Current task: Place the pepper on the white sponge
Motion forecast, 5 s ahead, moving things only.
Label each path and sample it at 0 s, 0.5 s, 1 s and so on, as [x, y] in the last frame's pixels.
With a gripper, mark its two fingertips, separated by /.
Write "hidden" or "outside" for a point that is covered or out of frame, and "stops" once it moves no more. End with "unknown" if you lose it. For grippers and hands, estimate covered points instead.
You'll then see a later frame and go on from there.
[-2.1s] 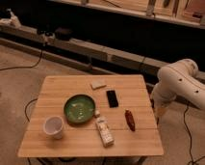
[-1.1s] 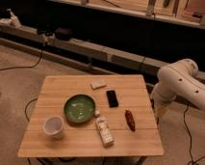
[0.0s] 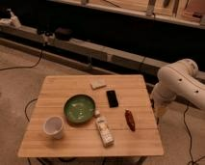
robot's right gripper: [157, 116]/[152, 97] [157, 116]/[152, 97] [157, 118]/[148, 99] [158, 121]/[143, 104] [163, 118]/[147, 102] [167, 114]/[149, 100] [164, 114]/[145, 102] [158, 112]/[139, 104] [152, 109]/[135, 102] [143, 108]/[127, 100] [137, 110]/[122, 103]

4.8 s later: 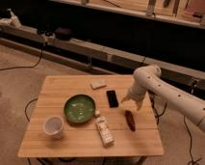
dark red pepper: [130, 120] [130, 120] [130, 120] [130, 120] [131, 122] [132, 122] [136, 114] [138, 109] [135, 104] [128, 92] [113, 90]
robot's right gripper: [138, 110]/[122, 102] [137, 110]/[122, 103] [138, 117]/[122, 108] [140, 121]/[124, 112] [138, 123]/[125, 115] [136, 120]/[130, 117] [139, 112]/[138, 111] [142, 109]/[141, 108] [142, 104]/[141, 103] [135, 90]/[134, 89] [118, 90]/[117, 89]

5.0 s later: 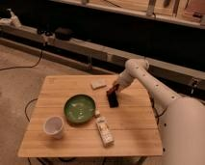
dark red pepper: [113, 90] [111, 85] [110, 86] [111, 86] [111, 86] [110, 85] [106, 82] [104, 80] [104, 77] [100, 78] [99, 80]
robot's right gripper: [118, 90]/[117, 89] [116, 85]/[116, 84] [113, 86]/[113, 85] [115, 87]/[115, 86] [115, 87]/[115, 86] [114, 86]/[114, 85] [110, 82]/[109, 81] [108, 79]/[107, 79] [107, 77]/[107, 76] [105, 78]/[105, 77] [104, 80]/[103, 79]

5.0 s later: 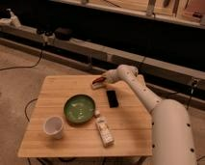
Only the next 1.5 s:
dark red pepper: [99, 80] [99, 81] [101, 81] [100, 84]
robot's right gripper: [104, 80]/[103, 79] [105, 84]/[102, 76] [107, 86]/[103, 73] [106, 86]/[103, 73]

